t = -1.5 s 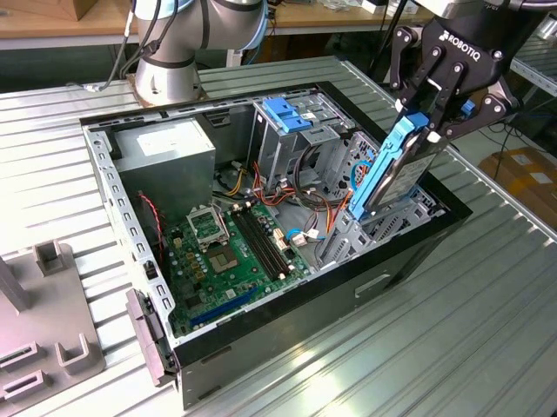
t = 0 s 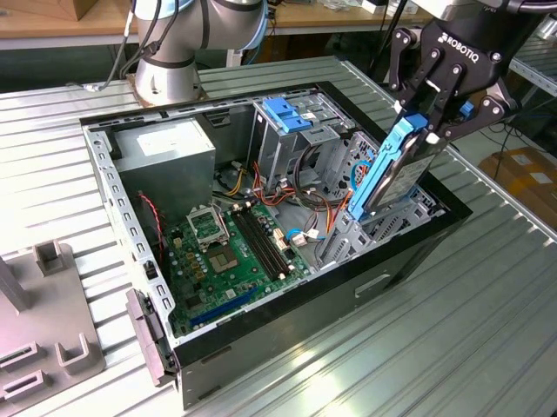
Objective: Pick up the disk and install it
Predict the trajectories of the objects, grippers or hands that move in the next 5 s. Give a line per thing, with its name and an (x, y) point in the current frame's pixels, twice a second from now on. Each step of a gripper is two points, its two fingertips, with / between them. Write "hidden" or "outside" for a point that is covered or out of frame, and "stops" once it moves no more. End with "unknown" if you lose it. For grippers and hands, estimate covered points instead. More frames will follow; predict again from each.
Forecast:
hard disk in blue caddy: (406, 162) (405, 163) (404, 164) (403, 166) (399, 171) (396, 178) (393, 184) (389, 190) (385, 195) (382, 200) (378, 205)
gripper: (399, 133)/(416, 149) (399, 134)/(415, 149) (399, 134)/(416, 150) (397, 137)/(413, 153) (393, 144)/(409, 160) (388, 154)/(403, 170) (384, 162)/(398, 177) (381, 167)/(395, 183) (375, 177)/(389, 192) (372, 184)/(385, 198) (371, 185)/(384, 200)

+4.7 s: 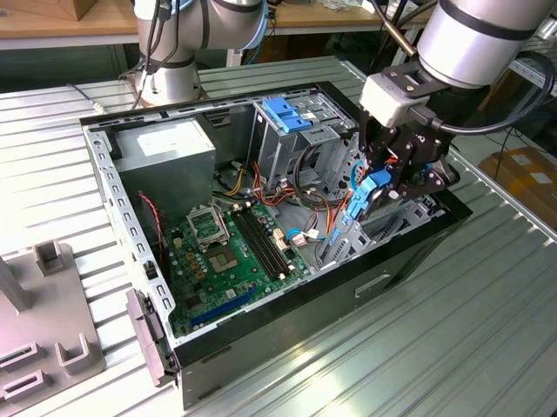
hard disk in blue caddy: (380, 202) (377, 207) (373, 212) (369, 218) (366, 223) stops
gripper: (371, 185)/(384, 200) (370, 185)/(384, 200) (369, 183)/(386, 202) (370, 183)/(386, 202) (373, 180)/(390, 199) (377, 178)/(394, 196) (380, 176)/(397, 195) (382, 176)/(399, 194) stops

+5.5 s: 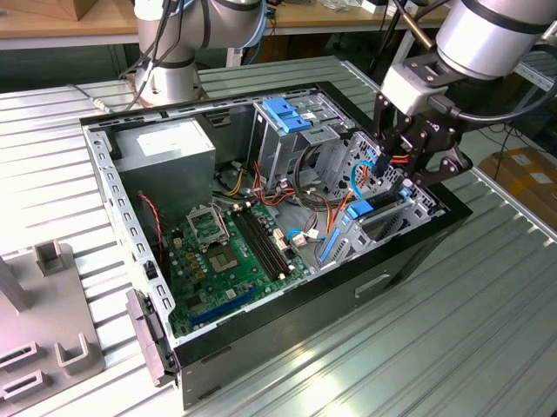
gripper: (381, 169)/(397, 187) (382, 167)/(398, 185) (381, 162)/(397, 179) (379, 161)/(395, 178) (378, 158)/(394, 175) (378, 160)/(394, 177) (378, 161)/(394, 178) (378, 161)/(393, 178) (377, 161)/(393, 178) (380, 165)/(390, 175) (383, 169)/(386, 172)

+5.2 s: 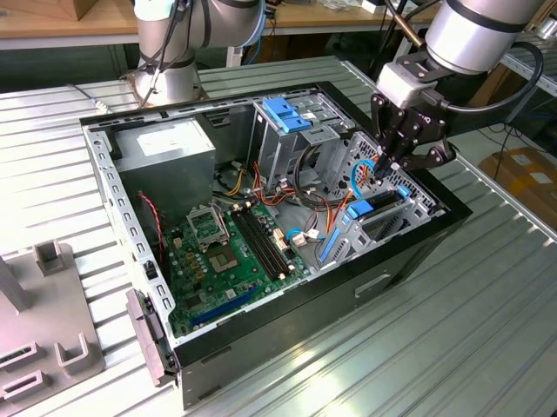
gripper: (383, 169)/(386, 172) (382, 170)/(385, 173) (383, 171)/(386, 174) (384, 173)/(387, 176) (386, 176)/(389, 179) (387, 178)/(390, 181) (386, 179)/(389, 182) stops

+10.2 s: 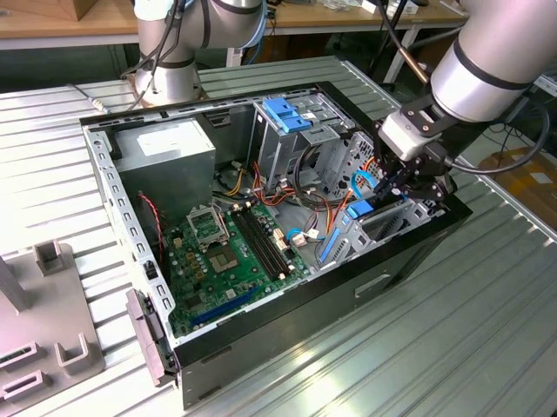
gripper: (384, 188)/(387, 192) (384, 189)/(387, 193) (383, 190)/(386, 194) (383, 191)/(386, 195) (383, 191)/(386, 195) (381, 190)/(387, 197) (380, 188)/(389, 198) (381, 185)/(391, 195) (385, 177)/(395, 188) (388, 172)/(398, 183) (388, 171)/(398, 182)

